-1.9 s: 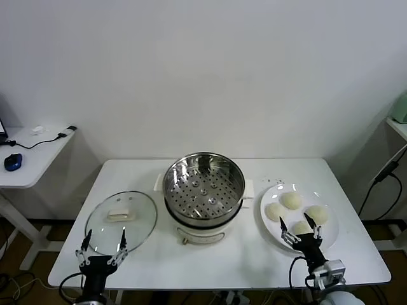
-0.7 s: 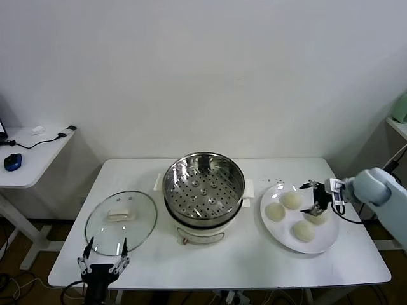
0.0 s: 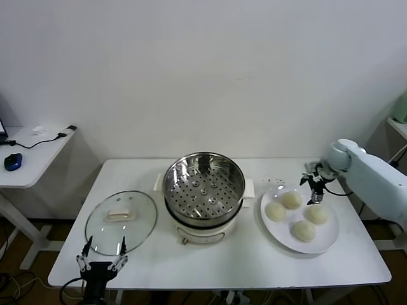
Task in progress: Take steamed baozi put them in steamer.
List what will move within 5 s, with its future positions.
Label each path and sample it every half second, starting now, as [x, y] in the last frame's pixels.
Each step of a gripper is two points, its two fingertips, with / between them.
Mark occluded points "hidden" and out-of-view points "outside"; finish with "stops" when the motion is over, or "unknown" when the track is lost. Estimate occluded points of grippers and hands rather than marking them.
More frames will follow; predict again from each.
white baozi: [291, 200] [291, 200] [290, 200] [290, 198] [263, 162] [229, 150] [208, 165] [205, 177] stops
robot's left gripper: [91, 237]/[122, 237] [92, 237]/[123, 238] [91, 238]/[122, 239] [92, 241]/[123, 242] [95, 241]/[125, 242] [98, 237]/[128, 239] [99, 234]/[129, 236] [98, 235]/[128, 237] [99, 234]/[129, 236] [99, 235]/[129, 237] [97, 239]/[127, 241]
robot's right gripper: [301, 185]/[307, 205] [294, 190]/[300, 208] [293, 195]/[297, 208] [292, 188]/[296, 201] [259, 148]/[270, 158] [211, 144]/[227, 147] [200, 166]/[216, 166] [197, 176]/[217, 175] [197, 165]/[219, 165] [236, 131]/[251, 149] [284, 168]/[290, 189]

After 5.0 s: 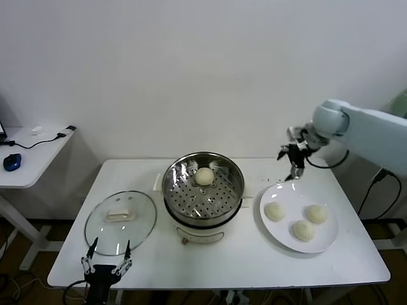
white baozi: [275, 212] [275, 212] [275, 212] [275, 211] [273, 190] [250, 163] [205, 153] [198, 168] [191, 184] [186, 193] [186, 194]
robot's right gripper: [284, 168]/[290, 189] [281, 196]/[284, 216] [277, 202]/[280, 221] [278, 206]/[279, 219] [280, 188]/[281, 201] [250, 142]/[251, 155] [198, 153]/[198, 167] [191, 178]/[191, 192] [190, 180]/[190, 201] [206, 167]/[207, 187] [266, 169]/[271, 190]

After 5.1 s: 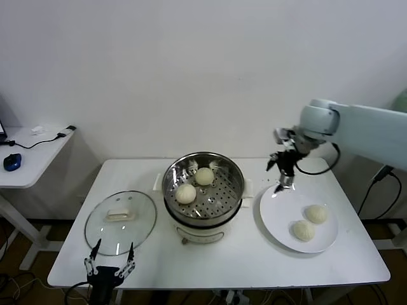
white baozi: [303, 231] [303, 231] [303, 231] [303, 230] [275, 200] [247, 169] [218, 176] [205, 201] [205, 207] stops
robot's left gripper: [100, 240]/[131, 243] [99, 242]/[129, 244] [100, 244]/[130, 247] [102, 246]/[132, 250] stops
robot's right gripper: [276, 175]/[282, 197] [303, 209]/[310, 231] [304, 218]/[310, 241] [304, 224]/[309, 238] [293, 197]/[300, 211] [247, 152]/[262, 159] [203, 175]/[219, 176] [198, 202]/[214, 201] [194, 207]/[218, 205] [195, 185]/[220, 187] [248, 147]/[262, 167]

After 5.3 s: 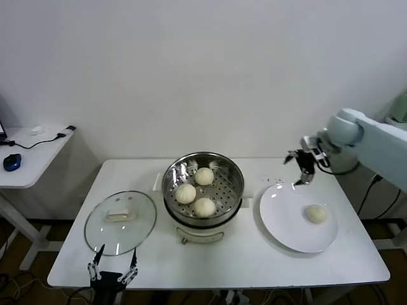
white baozi: [317, 214] [317, 214] [316, 214] [315, 212] [308, 202] [272, 166] [235, 163] [223, 179] [222, 189] stops
robot's right gripper: [290, 166]/[297, 188] [322, 195]/[327, 217] [317, 202]/[321, 223] [316, 206]/[319, 221] [313, 198]/[315, 211] [272, 158]/[273, 171] [232, 157]/[232, 170] [227, 175]/[228, 188] [224, 181]/[226, 198] [224, 173]/[226, 193] [228, 151]/[228, 172]

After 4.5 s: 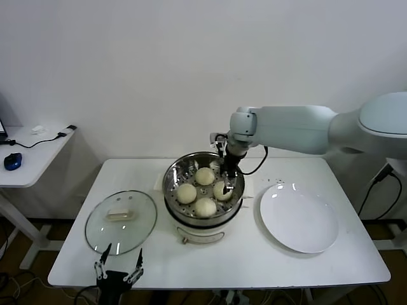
glass lid with white handle: [121, 222] [121, 222] [121, 222] [121, 222] [121, 222] [121, 222] [121, 222] [121, 222] [118, 219] [93, 209] [92, 187]
robot's left gripper: [110, 244]/[140, 248] [104, 242]/[134, 245] [99, 235]/[130, 238] [88, 225]/[118, 233] [102, 213]/[115, 229] [113, 206]/[119, 222] [112, 198]/[117, 213] [113, 195]/[117, 206] [114, 198]/[115, 201] [91, 189]/[92, 190] [82, 162]/[83, 164]
robot's right gripper: [224, 173]/[226, 193] [228, 151]/[228, 172] [234, 137]/[224, 157] [261, 147]/[244, 161] [289, 170]/[269, 178] [312, 184]/[290, 189] [322, 190]/[299, 194] [324, 194]/[301, 198] [326, 194]/[303, 198] [327, 191]/[304, 195] [324, 189]/[301, 193]

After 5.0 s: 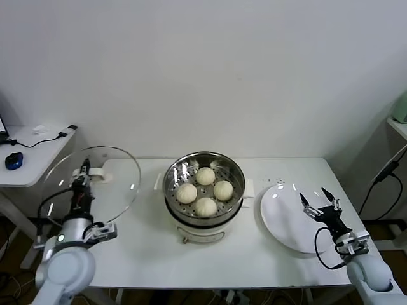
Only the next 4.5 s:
glass lid with white handle: [92, 187] [151, 173] [196, 179] [199, 182] [203, 184] stops
robot's left gripper: [82, 162]/[83, 164] [140, 147]/[141, 149] [186, 152]/[187, 154] [200, 157]/[200, 158] [200, 161]/[200, 163] [200, 160]/[200, 162] [198, 158]/[198, 166] [189, 157]/[193, 176] [140, 172]/[157, 190] [92, 196]/[123, 201]

